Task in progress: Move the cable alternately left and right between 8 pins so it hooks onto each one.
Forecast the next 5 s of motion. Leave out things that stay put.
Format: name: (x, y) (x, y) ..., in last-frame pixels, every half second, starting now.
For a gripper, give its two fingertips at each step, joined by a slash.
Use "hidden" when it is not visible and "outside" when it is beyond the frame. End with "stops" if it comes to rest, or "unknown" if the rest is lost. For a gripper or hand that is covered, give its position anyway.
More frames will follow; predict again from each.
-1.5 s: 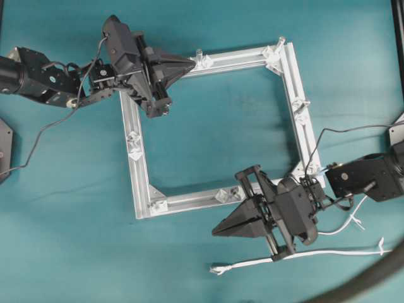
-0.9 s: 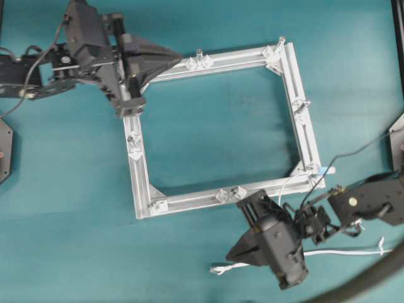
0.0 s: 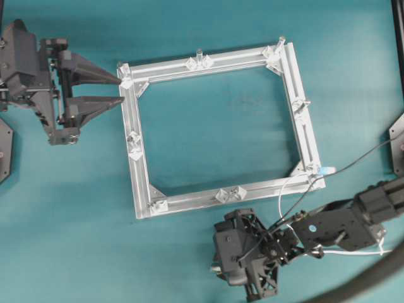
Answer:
white cable: (328, 239) (333, 228) (338, 218) (342, 210) (331, 211) (325, 213) (320, 215) (313, 218) (298, 219) (288, 219) (285, 217)
left gripper: (122, 81)/(124, 99) (97, 84)/(99, 102) (72, 87)/(74, 106) (50, 99)/(52, 117) (47, 99)/(48, 117) (43, 101)/(45, 119) stops
right gripper: (215, 260)/(217, 275) (244, 238)/(245, 247) (273, 216)/(273, 219) (269, 169)/(268, 171) (234, 170)/(233, 173) (213, 177)/(212, 179) (200, 208)/(198, 210) (198, 232)/(196, 235) (165, 228)/(163, 230) (136, 213)/(135, 215) (143, 191)/(141, 194)

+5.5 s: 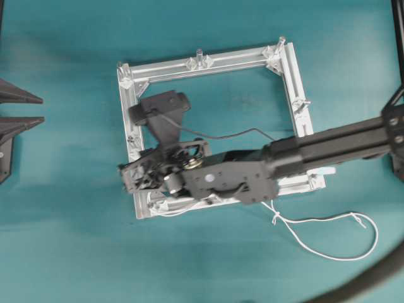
white cable: (278, 212) (265, 203) (258, 199) (254, 199) (245, 195) (231, 191) (216, 186) (212, 181) (204, 173) (195, 165) (193, 160)
right gripper: (167, 170)/(164, 169) (198, 141)/(196, 140) (176, 126)/(173, 125) (148, 124)/(145, 124) (124, 108)/(121, 110) (122, 81)/(119, 83) (119, 54)/(117, 56) (139, 61)/(137, 63) (157, 79)/(155, 81) (162, 110)/(160, 112) (192, 116)/(190, 119)

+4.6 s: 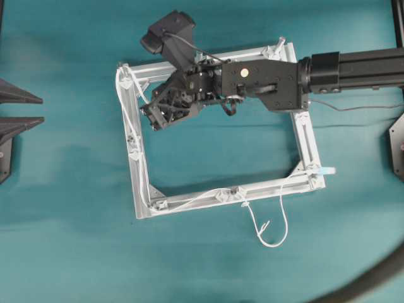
white cable: (194, 164) (193, 159) (193, 153) (192, 145) (195, 135) (198, 130) stops
right gripper: (162, 114)/(160, 117) (197, 117)/(195, 119) (231, 119)/(230, 122) (263, 103)/(261, 106) (281, 74)/(280, 76) (303, 66)/(302, 68) (294, 39)/(294, 41) (295, 35)/(295, 37) (292, 37)/(292, 40) (291, 41)/(291, 43) (296, 46)/(296, 48)

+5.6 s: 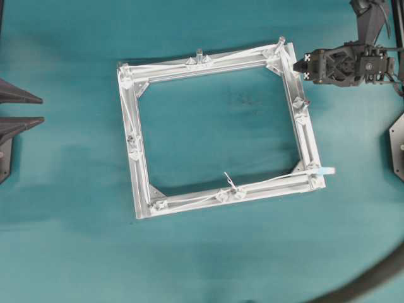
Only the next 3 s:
right gripper: (293, 66)/(293, 68) (298, 66)/(298, 69) (307, 66)/(307, 68) (316, 59)/(315, 62) (318, 69)/(312, 86) (317, 72)/(312, 93) (316, 74)/(312, 97)

